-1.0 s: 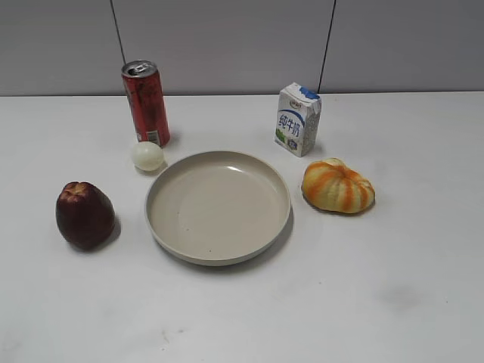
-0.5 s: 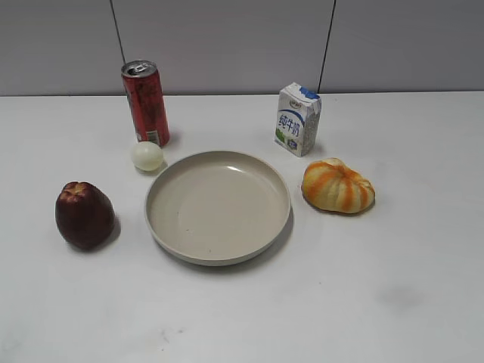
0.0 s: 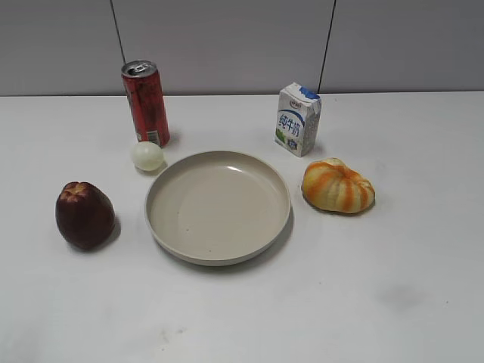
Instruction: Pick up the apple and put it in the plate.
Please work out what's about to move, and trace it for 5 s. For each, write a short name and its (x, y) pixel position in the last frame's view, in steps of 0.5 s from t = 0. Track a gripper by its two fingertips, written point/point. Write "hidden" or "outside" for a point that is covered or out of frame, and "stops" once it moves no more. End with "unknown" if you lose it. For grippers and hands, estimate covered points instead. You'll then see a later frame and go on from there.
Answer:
dark red apple: (85, 216) (85, 216) (85, 216) (83, 210) (113, 171) (180, 151) (210, 200) stops
robot's left gripper: outside outside (44, 158)/(89, 171) (65, 188)/(98, 199) (68, 129)/(102, 138) (176, 130)/(206, 142) (192, 171)/(227, 188) (120, 54)/(163, 77) outside outside outside

